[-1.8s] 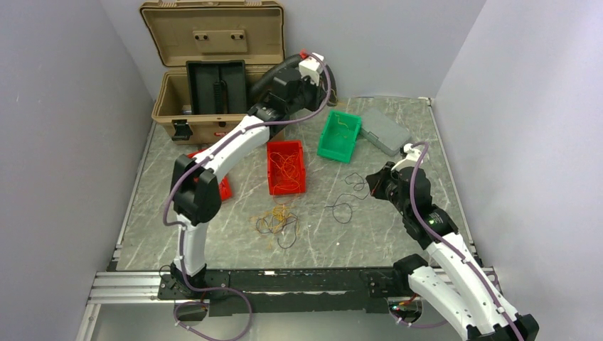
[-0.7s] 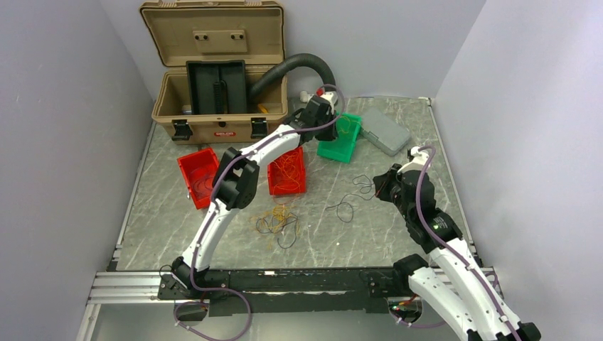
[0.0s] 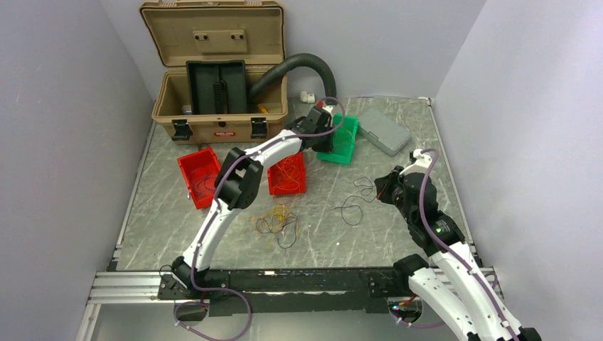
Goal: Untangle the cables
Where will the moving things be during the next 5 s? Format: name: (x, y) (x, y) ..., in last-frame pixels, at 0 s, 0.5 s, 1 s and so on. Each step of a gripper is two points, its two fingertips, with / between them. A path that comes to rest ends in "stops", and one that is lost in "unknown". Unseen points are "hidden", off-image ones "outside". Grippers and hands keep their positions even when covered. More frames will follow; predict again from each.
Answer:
thin dark purple cable: (357, 199) (357, 200) (351, 206) (348, 216) (350, 218) (346, 218) (318, 200) (240, 182) (206, 180) (209, 181) (213, 179)
robot's left gripper: (333, 151)/(333, 151) (322, 148)/(338, 152) (295, 154)/(318, 162) (287, 191)/(309, 203) (271, 186)/(294, 198) (253, 189)/(277, 200) (234, 189)/(260, 197) (170, 176)/(203, 174) (144, 186)/(179, 182) (145, 188)/(181, 184) (167, 185)/(201, 185)
robot's right gripper: (378, 180)/(378, 180) (379, 181)/(379, 182) (367, 188)/(367, 188) (352, 199)/(377, 206) (346, 208)/(371, 216) (348, 214)/(355, 215) (333, 199)/(333, 199) (244, 168)/(245, 168) (200, 168)/(200, 168) (201, 175)/(212, 172) (208, 162)/(231, 155)

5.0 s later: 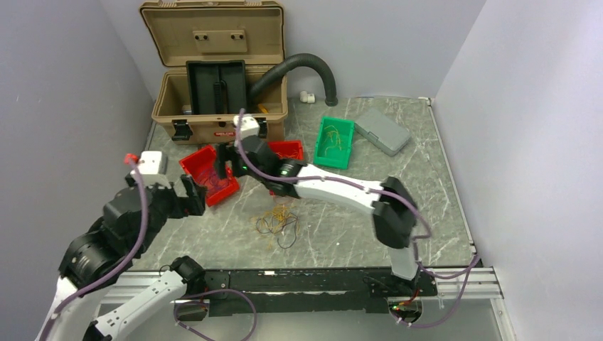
thin dark purple cable: (280, 230) (280, 230) (280, 230) (280, 230) (279, 226) (281, 224) (283, 224) (291, 220) (316, 201) (323, 196) (346, 204)
thin yellow cable: (273, 221) (273, 221) (273, 221) (273, 221) (273, 220) (275, 220) (276, 220) (277, 214) (267, 193) (237, 185) (210, 184)
thin yellow cable: (278, 218) (278, 218) (278, 218) (278, 218) (279, 215) (281, 215) (282, 215) (283, 210) (278, 192) (251, 187) (227, 181)
robot's left gripper: (173, 185)/(207, 186) (245, 213)/(267, 221) (262, 217)/(279, 225) (257, 213)/(274, 219) (260, 214)/(275, 219) (268, 218)/(279, 222) (272, 222)/(281, 225) (271, 224)/(271, 224) (238, 190)/(238, 190) (222, 183)/(222, 183) (178, 177)/(178, 177)
robot's right gripper: (214, 164)/(238, 157) (292, 207)/(310, 202) (300, 216)/(310, 213) (290, 215)/(296, 213) (292, 213)/(292, 213) (298, 211)/(298, 211) (301, 211)/(301, 210) (312, 208)/(312, 208) (366, 206)/(366, 206) (383, 211)/(383, 211) (401, 220)/(402, 220)

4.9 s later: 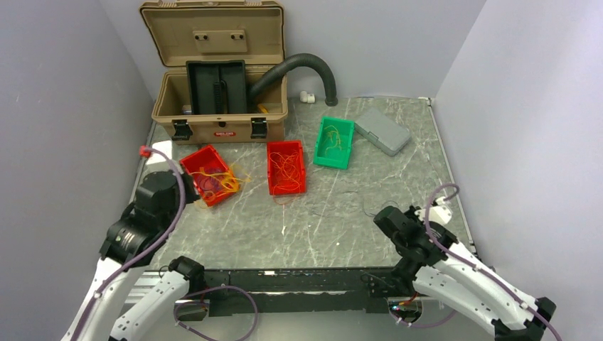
thin dark purple cable: (345, 203) (352, 207) (338, 217) stops
thin yellow cable: (211, 185) (207, 184) (257, 193) (262, 188) (265, 183) (256, 175) (216, 163) (233, 160) (260, 156) (292, 136) (327, 123)
thin yellow cable: (229, 181) (216, 181) (262, 192) (276, 191) (289, 189) (307, 183) (338, 166) hidden (337, 152) stops
robot's left gripper: (192, 176)/(192, 176) (194, 171)/(194, 171) (255, 171)/(255, 171) (273, 177)/(273, 177) (271, 170)/(271, 170) (244, 152)/(244, 152) (203, 143)/(203, 143) (226, 148)/(226, 148) (251, 141)/(251, 141) (294, 110)/(294, 110) (330, 100)/(330, 100)
robot's right gripper: (397, 219)/(398, 219) (377, 207)/(378, 207) (317, 202)/(339, 193) (288, 204)/(300, 185) (285, 191)/(288, 187) (317, 191)/(318, 190) (358, 185)/(359, 185) (335, 144)/(336, 144) (328, 142)/(349, 146) (344, 140)/(367, 145) (366, 136)/(391, 143)

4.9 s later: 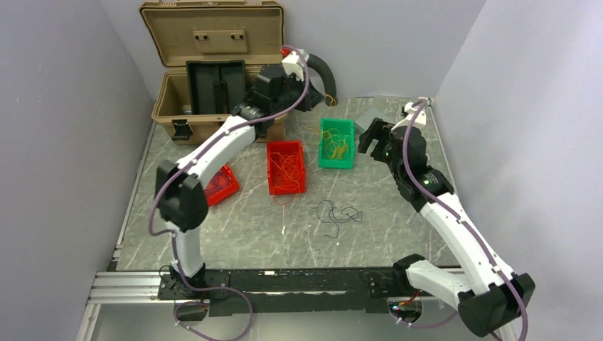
thin dark purple cable: (338, 218) (338, 218) (338, 218) (338, 218) (338, 218) (338, 218) (338, 218) (338, 218) (335, 212) (284, 193) (232, 175)
thin yellow cable: (326, 122) (330, 125) (335, 128) (336, 141) (335, 147) stops
robot's left gripper: (325, 98)/(325, 98) (335, 112)/(335, 112) (337, 86)/(337, 86) (344, 105)/(344, 105) (338, 136)/(338, 136) (336, 145)/(336, 145) (340, 129)/(340, 129) (331, 128)/(344, 133) (311, 88)/(336, 102) (223, 125)/(254, 136) (173, 170)/(207, 173)
robot's right gripper: (362, 136)/(387, 143) (367, 145)/(392, 152) (370, 145)/(394, 153) (374, 148)/(399, 156) (376, 153)/(401, 160) (355, 182)/(380, 185) (342, 208)/(365, 212) (329, 222)/(355, 221) (329, 214)/(343, 213) (315, 210)/(315, 210) (240, 171)/(241, 171)

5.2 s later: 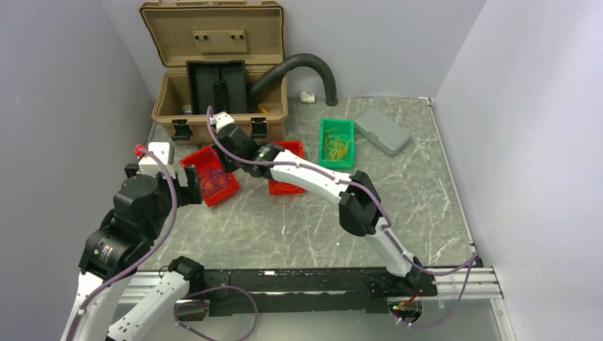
robot's left gripper: (163, 176)/(198, 176) (158, 176)/(194, 176) (168, 173)/(202, 172) (197, 184)/(221, 180) (213, 192)/(226, 187) (216, 182)/(216, 182) (215, 177)/(219, 174) (202, 162)/(227, 153) (208, 181)/(233, 179) (199, 189)/(224, 187) (195, 195)/(220, 191)
robot's right gripper: (222, 163)/(222, 162) (210, 169)/(216, 166) (207, 170)/(228, 160) (268, 164)/(290, 158) (298, 159)/(320, 154) (314, 159)/(336, 155) (322, 176)/(343, 172) (344, 180)/(366, 183) (347, 185)/(369, 183) (352, 190)/(374, 186) (357, 189)/(381, 188)

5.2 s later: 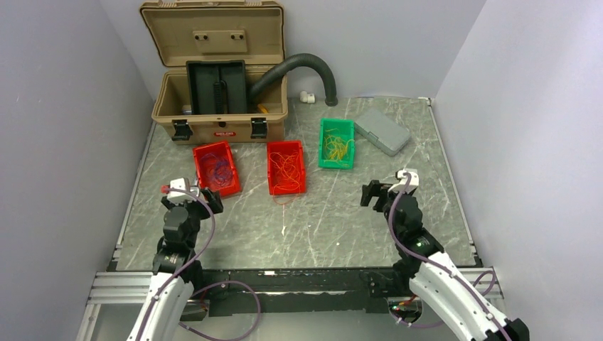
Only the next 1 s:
robot's left gripper: (191, 196)/(217, 191) (180, 185)/(208, 182) (176, 174)/(202, 172)
robot's right gripper: (364, 185)/(390, 187) (384, 180)/(409, 185) (396, 169)/(420, 177)

